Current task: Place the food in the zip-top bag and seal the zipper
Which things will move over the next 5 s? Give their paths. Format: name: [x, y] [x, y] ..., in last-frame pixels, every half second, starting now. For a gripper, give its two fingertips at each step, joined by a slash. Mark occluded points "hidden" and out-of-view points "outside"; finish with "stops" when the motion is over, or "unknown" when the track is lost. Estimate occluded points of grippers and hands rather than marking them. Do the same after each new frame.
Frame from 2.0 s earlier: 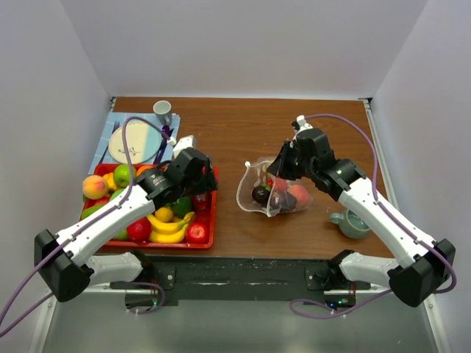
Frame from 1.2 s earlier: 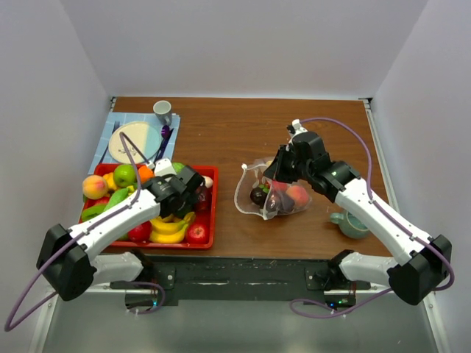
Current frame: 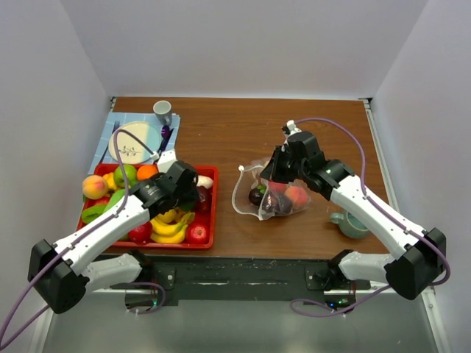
clear polka-dot zip-top bag: [271, 191] [270, 191] [269, 191] [266, 194] [261, 198] stops
dark green avocado: [187, 201] [197, 199] [228, 198] [258, 195] [274, 190] stops
bumpy light green fruit: hidden hidden [176, 173] [176, 173] [176, 173] [176, 173] hidden hidden [177, 175] [180, 176] [188, 177]
robot's left gripper: [176, 198]/[194, 193] [188, 194]/[206, 191] [222, 193]/[238, 192] [251, 187]/[270, 186] [249, 183]/[270, 183] [203, 175]/[223, 171] [173, 187]/[194, 179] [164, 173]/[188, 163] [164, 171]/[187, 164] [169, 172]/[185, 168] [175, 172]/[192, 168]

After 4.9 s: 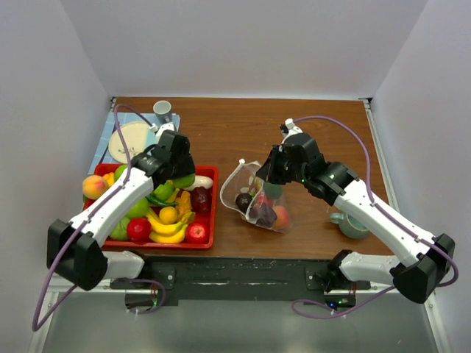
bumpy light green fruit: [183, 177] [225, 178] [248, 192] [246, 200] [246, 201] stops
yellow lemon: [168, 215] [168, 215] [168, 215] [168, 215] [168, 215] [168, 215] [168, 215] [169, 215] hidden [242, 177] [261, 190]
robot's left gripper: [174, 173]/[191, 168] [218, 169]/[235, 169] [240, 182]/[262, 183] [238, 173]/[261, 174] [181, 194]/[201, 185] [157, 212]/[176, 200] [158, 215]/[177, 203] [159, 216]/[174, 209] [177, 188]/[193, 184] [232, 177]/[247, 177] [252, 185]/[273, 184]
robot's right gripper: [258, 173]/[258, 173] [257, 174]/[257, 174] [261, 172]/[261, 172] [263, 171]/[264, 171] [267, 170]/[267, 170] [265, 172]/[265, 172] [264, 174]/[264, 174] [264, 174]/[264, 174] [264, 174]/[264, 174] [264, 174]/[264, 174] [270, 173]/[270, 173]

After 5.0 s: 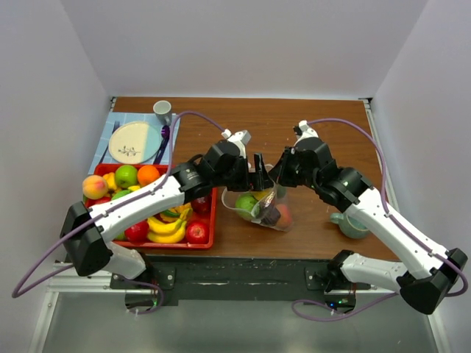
dark green avocado: [277, 190] [277, 190] [277, 190] [277, 190] [269, 188] [259, 186] [260, 185] hidden hidden hidden hidden
bumpy light green fruit: [247, 204] [247, 204] [248, 204] [249, 204] [256, 202] [264, 200] stops
robot's left gripper: [252, 185]/[273, 185] [238, 176]/[248, 176] [218, 194]/[227, 195] [231, 199]/[231, 199] [248, 185]/[248, 185] [254, 193]/[254, 193] [253, 191]/[253, 191] [253, 184]/[253, 184] stops
robot's right gripper: [270, 174]/[270, 174] [270, 173]/[270, 173] [271, 173]/[271, 173] [266, 170]/[266, 170] [282, 155]/[282, 155] [263, 163]/[263, 163] [259, 175]/[260, 175] [256, 180]/[256, 180] [255, 176]/[269, 173] [264, 202]/[279, 195] [262, 210]/[275, 203]

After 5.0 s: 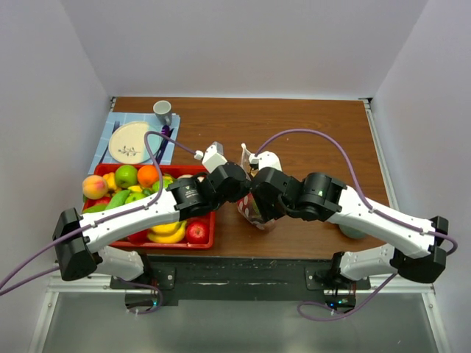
clear polka-dot zip-top bag: [258, 193] [258, 193] [264, 193] [265, 195] [265, 196] [266, 196] [269, 197] [270, 198] [270, 198] [273, 198] [281, 197]
bumpy light green fruit: [264, 202] hidden [259, 188] [262, 193] [263, 193] [265, 192] [267, 193] [269, 193] [269, 193] [272, 192] [279, 188]
robot's left gripper: [252, 184]/[252, 184] [253, 183]/[253, 183] [247, 177]/[254, 172] [217, 159]/[227, 151] [228, 158]/[236, 151] [239, 147]/[245, 151] [238, 143]/[242, 151] [243, 155]/[245, 164] [250, 156]/[251, 165] [252, 161]/[253, 170] [260, 163]/[260, 171]
robot's right gripper: [262, 209]/[275, 203] [262, 209]/[273, 203] [281, 193]/[281, 193] [288, 196]/[288, 196] [291, 203]/[291, 203] [291, 199]/[291, 199] [294, 199]/[294, 199] [295, 200]/[295, 200] [295, 200]/[295, 200] [297, 200]/[297, 200] [298, 187]/[298, 187]

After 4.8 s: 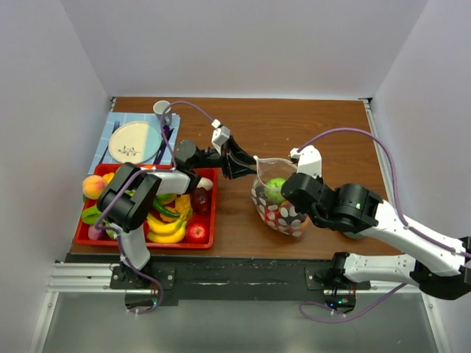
clear polka-dot zip-top bag: [279, 197] [287, 196] [286, 195] [282, 198] [284, 199] [282, 199] [281, 199] [282, 200] [280, 200] [270, 202] [266, 203]
bumpy light green fruit: [277, 190] [283, 185] [283, 179] [278, 179] [279, 180] [278, 180] [276, 180] [278, 180] [277, 182] [269, 189] [267, 194]
yellow lemon: hidden hidden [297, 191] [294, 194] [296, 196] [295, 195] [293, 196] [294, 196] [292, 197] [284, 198] [280, 199]
robot's left gripper: [258, 163]/[258, 171] [263, 157]/[264, 167] [260, 147]/[260, 157] [258, 149]/[256, 162] [257, 159]/[255, 166] [257, 155]/[254, 163] [257, 152]/[254, 161] [261, 156]/[259, 163] [260, 159]/[260, 159] [253, 177]/[253, 177] [248, 184]/[248, 184]
robot's right gripper: [299, 192]/[299, 192] [297, 181]/[297, 181] [298, 179]/[298, 179] [294, 183]/[294, 183] [295, 183]/[295, 183] [293, 184]/[294, 184] [291, 184]/[291, 184] [291, 184]/[291, 184] [293, 185]/[294, 185] [293, 205]/[295, 204] [278, 186]/[295, 177]

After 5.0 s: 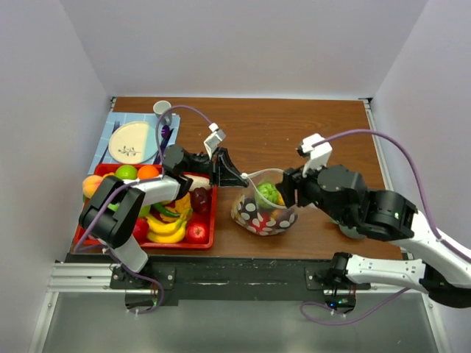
clear polka-dot zip-top bag: [266, 203] [271, 207] [271, 207] [270, 207] [271, 207] [271, 207] [272, 207] [269, 204] [261, 193] [262, 188] [265, 188]
bumpy light green fruit: [267, 195] [267, 197] [267, 197] [267, 197] [268, 198] [270, 198] [271, 198] [268, 196] [262, 187] [262, 180] [263, 179]
yellow lemon: [280, 199] [281, 200] [281, 200] [281, 200] [282, 200] [284, 200] [285, 201] [283, 201] [276, 194] [278, 189] [280, 188]
robot's left gripper: [248, 184]/[248, 184] [249, 188]/[249, 188] [250, 187]/[250, 187] [250, 187]/[250, 187] [250, 186]/[250, 186] [251, 185]/[251, 185] [252, 181]/[252, 181] [250, 171]/[250, 171] [249, 156]/[249, 156] [246, 147]/[246, 147] [245, 147]/[245, 147]
robot's right gripper: [275, 184]/[292, 175] [242, 169]/[251, 161] [240, 175]/[246, 168] [239, 178]/[245, 172] [243, 180]/[247, 175] [247, 178]/[249, 176] [251, 177]/[253, 175] [258, 179]/[260, 177] [272, 187]/[274, 186] [288, 199]/[290, 198] [296, 202]/[298, 202]

